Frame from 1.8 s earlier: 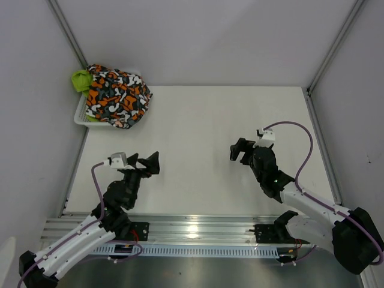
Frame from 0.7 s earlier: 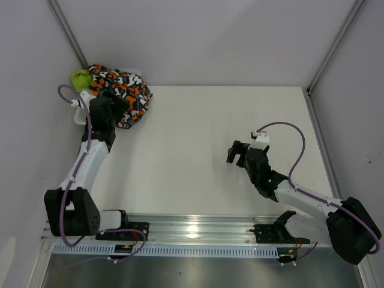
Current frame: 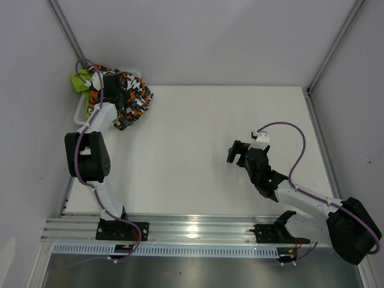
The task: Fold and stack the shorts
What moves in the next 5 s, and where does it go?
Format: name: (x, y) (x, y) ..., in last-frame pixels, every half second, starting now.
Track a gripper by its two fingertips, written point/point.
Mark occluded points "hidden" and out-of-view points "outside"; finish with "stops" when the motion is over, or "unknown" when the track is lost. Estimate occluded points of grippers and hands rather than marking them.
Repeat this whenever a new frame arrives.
orange camouflage shorts: (119, 97) (129, 83) (160, 127) (172, 124) (182, 121) (182, 121) (182, 121) (184, 122) (184, 125) (185, 128) (187, 127)
robot's left gripper: (125, 96)/(125, 96) (124, 59)/(124, 59) (118, 76)/(118, 76) (175, 89)/(177, 87) (176, 99)/(194, 95) (139, 138)/(157, 131) (134, 148)/(151, 139) (135, 151)/(152, 143) (141, 151)/(159, 144) (148, 153)/(165, 147) (130, 157)/(145, 146)
robot's right gripper: (230, 149)/(249, 151) (230, 149)/(249, 152) (235, 145)/(254, 148) (237, 144)/(256, 148) (230, 147)/(248, 149) (196, 142)/(211, 140) (184, 138)/(194, 138) (195, 142)/(195, 142) (188, 163)/(203, 153) (192, 171)/(202, 166) (183, 172)/(191, 165)

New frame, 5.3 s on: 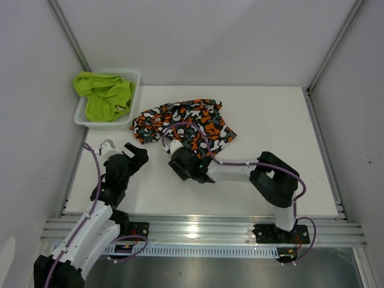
orange camouflage shorts: (187, 127) (188, 125) (193, 129) (201, 130) (207, 130) (207, 130) (207, 130) (207, 130) (208, 127) (208, 120) (203, 134)
robot's left gripper: (130, 162)/(144, 150) (129, 162)/(143, 150) (134, 160)/(149, 150) (151, 158)/(166, 155) (164, 162)/(175, 162) (183, 165)/(193, 168) (181, 169)/(193, 170) (190, 169)/(198, 169) (195, 165)/(195, 165) (179, 132)/(179, 132) (137, 123)/(137, 123)
robot's right gripper: (182, 171)/(189, 164) (197, 162)/(197, 162) (233, 120)/(233, 120) (228, 93)/(228, 93) (226, 85)/(226, 85) (228, 84)/(228, 84) (229, 84)/(229, 84) (229, 84)/(229, 84) (229, 86)/(229, 86) (262, 80)/(262, 80) (308, 100)/(308, 100)

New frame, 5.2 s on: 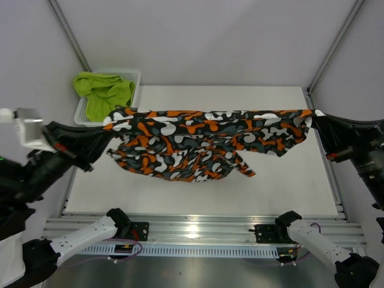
orange camouflage shorts: (201, 140) (204, 159) (209, 153) (210, 138) (210, 137) (210, 137) (210, 137) (210, 137) (211, 138) stops
robot's left gripper: (117, 124)/(117, 124) (150, 99)/(150, 99) (173, 107)/(173, 107) (165, 76)/(182, 73) (151, 98)/(169, 92) (147, 129)/(162, 122) (146, 129)/(161, 121) (146, 129)/(161, 121) (149, 134)/(161, 125) (150, 130)/(159, 122) (151, 133)/(158, 126)
robot's right gripper: (316, 109)/(316, 109) (294, 85)/(294, 85) (262, 91)/(262, 91) (269, 56)/(284, 68) (233, 108)/(249, 111) (197, 169)/(208, 164) (196, 195)/(203, 189) (198, 205)/(204, 198) (201, 202)/(202, 202) (208, 208)/(208, 208) (208, 207)/(208, 207)

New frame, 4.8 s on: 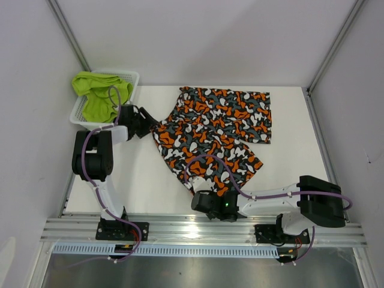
orange camouflage shorts: (212, 139) (212, 139) (215, 142) (216, 152) (196, 159) (191, 154) (196, 145) (202, 135) (203, 128) (205, 121) (205, 121)
robot's left gripper: (150, 131)/(158, 123) (153, 133)/(158, 128) (156, 130)/(156, 130) (152, 137)/(152, 137) (128, 146)/(128, 146) (126, 151)/(126, 151) (130, 138)/(130, 138) (133, 126)/(133, 126) (137, 109)/(137, 109) (149, 101)/(149, 88) (150, 99)/(155, 81)
robot's right gripper: (208, 207)/(208, 207) (208, 207)/(208, 207) (208, 206)/(208, 206) (203, 225)/(203, 225) (198, 227)/(198, 227) (206, 189)/(206, 189) (241, 131)/(241, 131) (240, 98)/(240, 98) (242, 93)/(242, 93) (244, 91)/(244, 91) (246, 94)/(258, 96)

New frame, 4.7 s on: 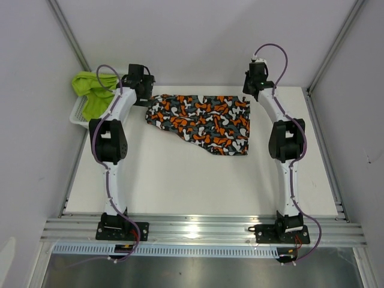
orange camouflage shorts: (205, 121) (205, 121) (205, 121) (205, 122) (205, 122) (205, 122) (205, 122) (205, 122) (210, 125) (223, 131) (230, 134)
robot's left gripper: (152, 102)/(154, 83) (143, 95)/(151, 78) (137, 119)/(151, 105) (138, 128)/(152, 115) (140, 133)/(154, 121) (143, 141)/(158, 129) (144, 148)/(160, 137) (146, 156)/(163, 145) (146, 155)/(162, 145) (145, 156)/(161, 146) (142, 156)/(159, 145)
robot's right gripper: (247, 89)/(249, 90) (246, 104)/(256, 107) (244, 116)/(248, 119) (240, 124)/(245, 127) (230, 128)/(241, 130) (229, 136)/(245, 147) (235, 141)/(245, 158) (239, 145)/(245, 160) (242, 149)/(242, 149) (272, 156)/(274, 161) (231, 122)/(248, 130)

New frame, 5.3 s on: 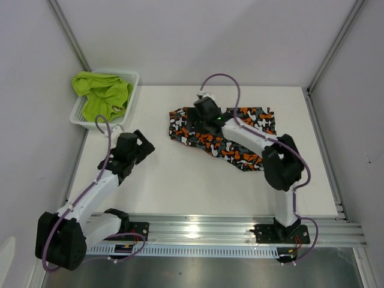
orange camouflage shorts: (230, 134) (230, 134) (232, 142) (235, 151) (235, 151) (235, 151) (235, 151) (235, 151) (236, 151) (236, 151) (239, 149)
robot's left gripper: (136, 157)/(151, 145) (130, 161)/(144, 147) (131, 161)/(145, 147) (135, 162)/(148, 148) (132, 158)/(145, 145) (132, 159)/(145, 145) (130, 159)/(144, 145) stops
robot's right gripper: (189, 128)/(207, 128) (171, 140)/(186, 136) (183, 161)/(188, 159) (186, 175)/(199, 166) (175, 161)/(188, 152) (175, 161)/(188, 152) (172, 164)/(185, 154) (169, 162)/(181, 152) (169, 163)/(181, 153) (176, 159)/(180, 156) (182, 149)/(185, 147)

